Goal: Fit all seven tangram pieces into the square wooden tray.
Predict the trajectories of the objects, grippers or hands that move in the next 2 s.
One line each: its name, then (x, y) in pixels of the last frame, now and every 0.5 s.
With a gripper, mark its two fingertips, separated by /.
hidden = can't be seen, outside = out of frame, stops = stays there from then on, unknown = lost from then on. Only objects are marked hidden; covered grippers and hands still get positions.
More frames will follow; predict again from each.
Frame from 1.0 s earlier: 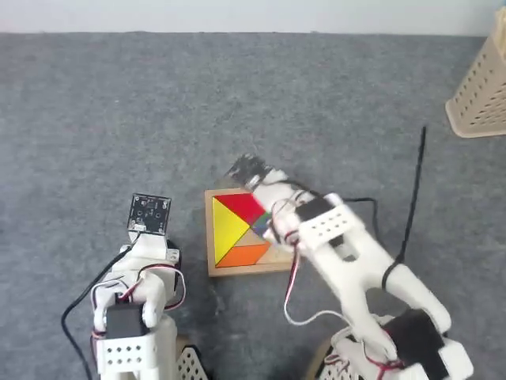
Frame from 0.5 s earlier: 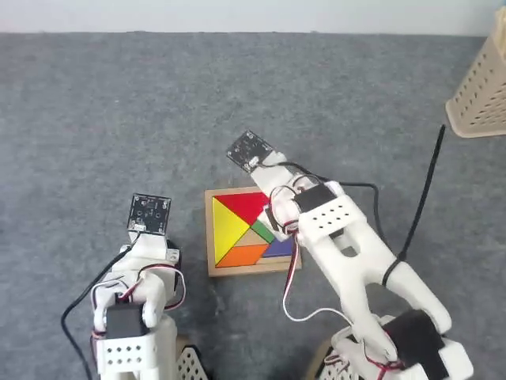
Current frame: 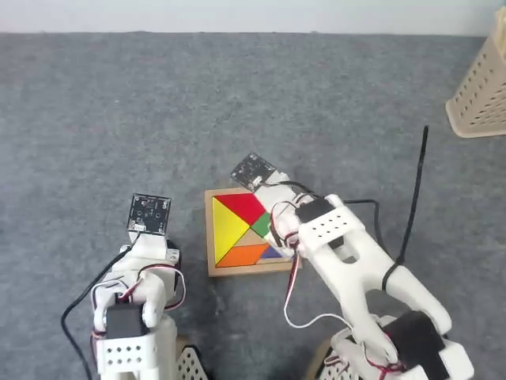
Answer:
right gripper: (286, 234)/(276, 242) (288, 236)/(279, 244) (322, 237)/(312, 243) (348, 253)/(337, 258) (351, 260)/(340, 265)

